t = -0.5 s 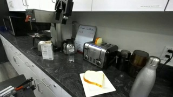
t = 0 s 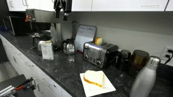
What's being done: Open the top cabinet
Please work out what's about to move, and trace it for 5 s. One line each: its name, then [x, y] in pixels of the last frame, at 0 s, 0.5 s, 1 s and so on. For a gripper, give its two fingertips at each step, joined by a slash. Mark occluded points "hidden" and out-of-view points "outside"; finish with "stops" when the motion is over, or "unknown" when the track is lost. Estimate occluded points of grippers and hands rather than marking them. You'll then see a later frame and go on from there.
black robot gripper: [57, 18]/[65, 20] [56, 13]/[64, 15] [54, 9]/[63, 9] [52, 6]/[61, 5] outside outside outside outside outside outside outside

